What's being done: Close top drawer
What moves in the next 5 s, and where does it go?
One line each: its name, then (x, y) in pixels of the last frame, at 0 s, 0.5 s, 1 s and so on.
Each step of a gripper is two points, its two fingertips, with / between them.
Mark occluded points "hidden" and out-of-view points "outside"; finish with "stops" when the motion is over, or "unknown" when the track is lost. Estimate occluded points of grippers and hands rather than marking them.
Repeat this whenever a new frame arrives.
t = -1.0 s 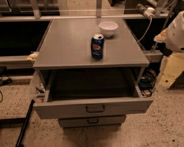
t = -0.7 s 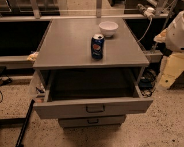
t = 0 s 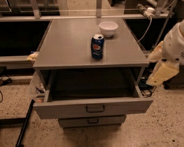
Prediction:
gray drawer with black handle: (93, 95) (93, 95) (93, 95) (93, 95) (93, 95) (93, 95) (93, 95) (93, 94) (93, 93) (92, 90) (92, 86)
robot gripper with yellow fingers: (147, 83)/(148, 59) (135, 90)/(134, 85) (124, 99)/(124, 96) (117, 108)/(117, 105) (113, 115)/(113, 111) (114, 115)/(113, 111) (115, 114)/(114, 110) (116, 111)/(115, 107) (116, 107)/(116, 102) (115, 100)/(114, 96) (113, 94)/(112, 90)

